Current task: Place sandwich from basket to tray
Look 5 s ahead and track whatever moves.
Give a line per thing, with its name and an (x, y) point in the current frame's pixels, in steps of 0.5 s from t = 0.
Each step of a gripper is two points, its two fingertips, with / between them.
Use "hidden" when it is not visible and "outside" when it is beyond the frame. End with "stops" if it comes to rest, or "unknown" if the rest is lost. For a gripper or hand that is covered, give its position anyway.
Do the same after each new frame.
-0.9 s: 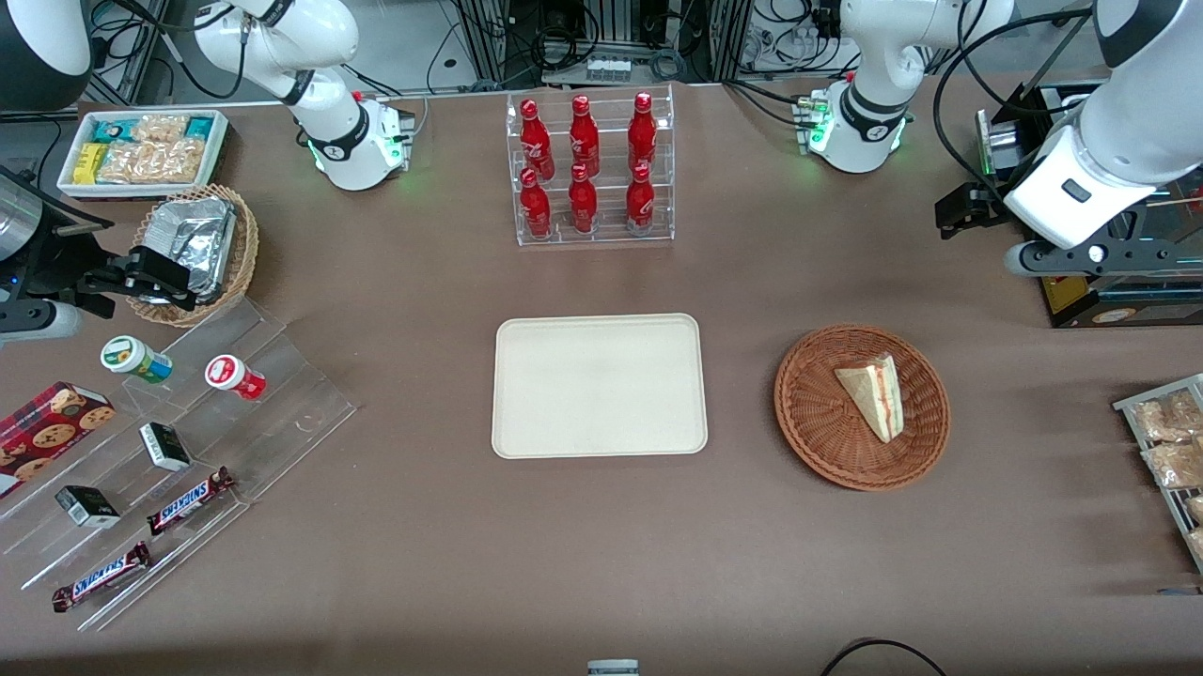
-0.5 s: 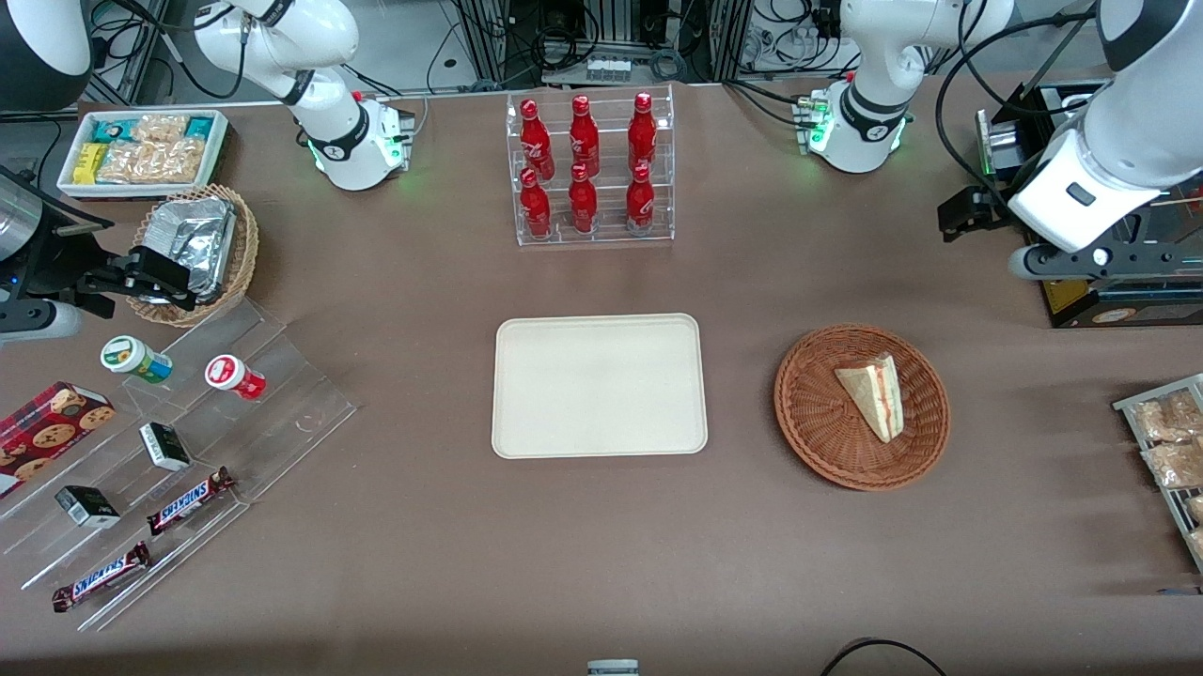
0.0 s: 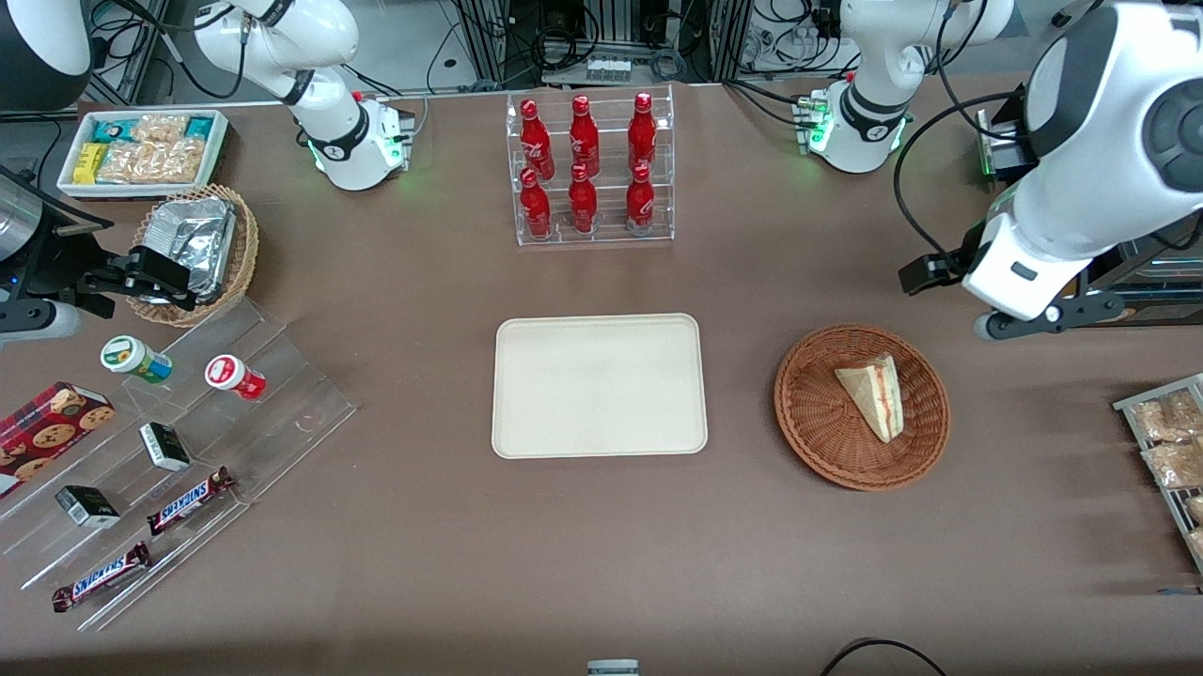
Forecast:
triangular sandwich: (874, 394) (874, 394) (874, 394) (874, 394) (874, 394) (874, 394) (874, 393) (872, 383) (870, 373) (831, 361) (746, 356)
gripper: (913, 288)/(984, 273) (893, 318)/(958, 311) (895, 351)/(951, 341) (896, 363)/(945, 345) (867, 371)/(912, 351) (854, 383)/(898, 362) (859, 381)/(886, 368) (872, 373)/(879, 370) (893, 344)/(899, 342) (833, 330)/(840, 329) (744, 321)/(750, 322)

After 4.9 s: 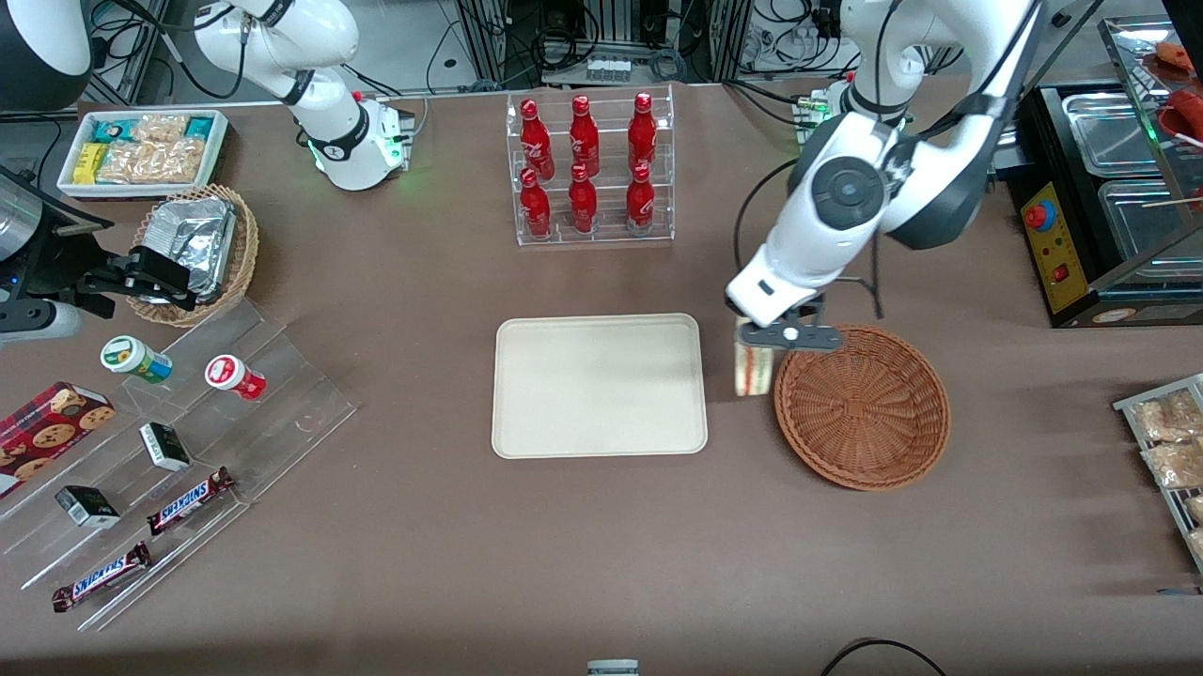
triangular sandwich: (754, 353) (710, 369) (684, 380) (660, 391) (644, 399) stops
gripper: (756, 321)/(763, 322) (710, 339)/(716, 340) (675, 353)/(681, 353) (651, 367)/(656, 367) (646, 373)/(652, 373) (639, 378)/(644, 378) (633, 378)/(649, 378) (615, 376)/(664, 376) (627, 372)/(681, 370) (660, 351)/(721, 347) (763, 340)/(832, 340)

